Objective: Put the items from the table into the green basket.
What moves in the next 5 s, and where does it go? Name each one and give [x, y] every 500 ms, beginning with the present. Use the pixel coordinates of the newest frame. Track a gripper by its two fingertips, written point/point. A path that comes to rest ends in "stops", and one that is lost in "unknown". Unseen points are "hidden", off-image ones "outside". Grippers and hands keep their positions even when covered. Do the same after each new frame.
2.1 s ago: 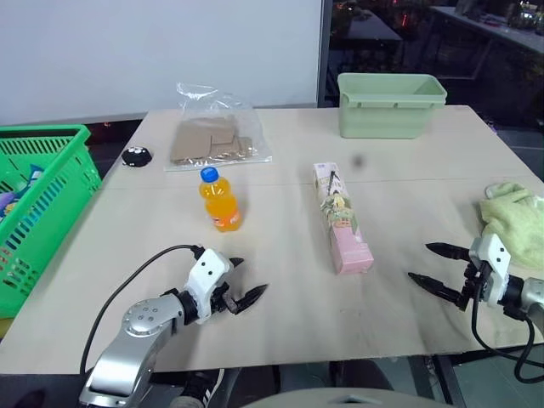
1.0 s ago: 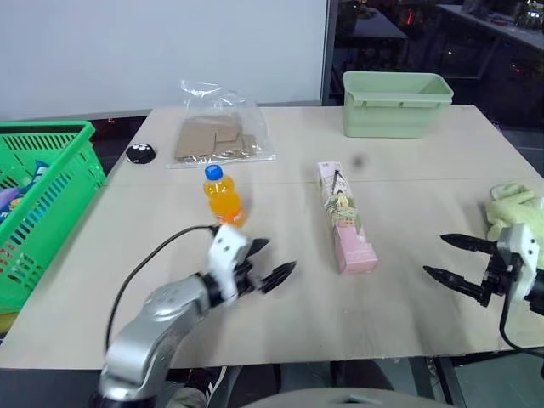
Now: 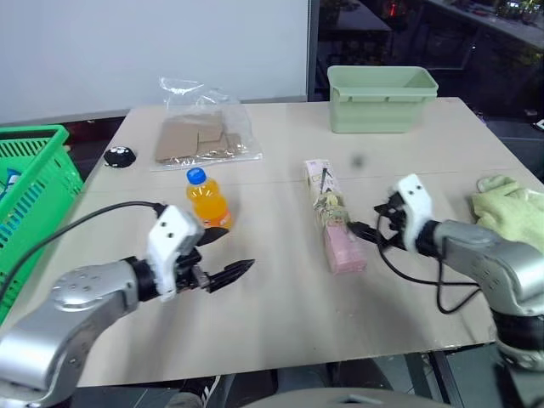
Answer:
pink toy box: [334, 216] [342, 216] [343, 217] [325, 194] [292, 138] [258, 179] [186, 130] [94, 68] [2, 7] hidden hidden
orange soda bottle: [209, 201] [219, 199] [220, 199] [219, 199] [212, 200] [209, 201] [212, 200] [215, 200] [218, 199] [225, 197] [229, 195]
left gripper: [230, 230]/[255, 260] [222, 221]/[248, 255] [222, 218]/[248, 254] [233, 202]/[259, 232] [260, 170]/[284, 184] [253, 180]/[286, 193] outside outside outside outside outside
right gripper: [373, 208]/[346, 224] [354, 212]/[332, 227] [353, 219]/[334, 235] [343, 212]/[327, 225] [321, 186]/[304, 196] [310, 213]/[289, 236] [326, 185]/[310, 219] [350, 154]/[338, 192] [373, 123]/[366, 165] [360, 127]/[354, 171] [351, 128]/[346, 175]

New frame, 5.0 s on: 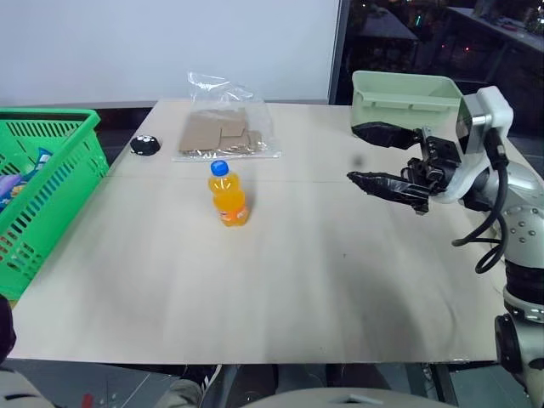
left gripper: outside outside outside [26, 67]/[59, 65] [154, 212]/[179, 235] [194, 201]/[222, 216] [216, 184]/[248, 194] outside outside outside outside
right gripper: [351, 128]/[346, 175] [352, 130]/[347, 176] [354, 133]/[348, 177] [362, 139]/[354, 182] [388, 181]/[379, 218] [390, 178]/[379, 215] [392, 176]/[380, 212] [385, 163]/[375, 200] [376, 147]/[368, 187] [367, 131]/[362, 173] [367, 134]/[362, 175]

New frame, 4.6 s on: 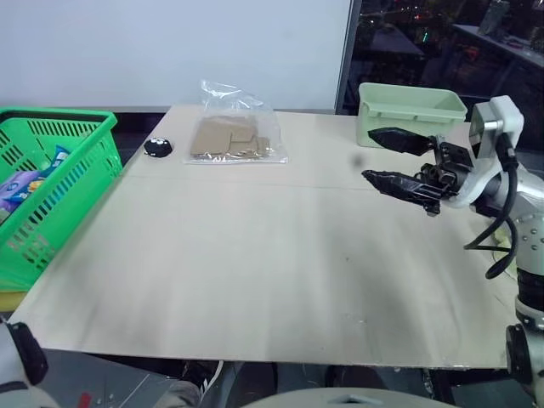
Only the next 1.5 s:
left gripper: outside outside [0, 146]/[32, 139] [20, 139]/[72, 138]
right gripper: [367, 132]/[361, 173] [368, 134]/[362, 176] [368, 137]/[362, 178] [371, 145]/[364, 184]

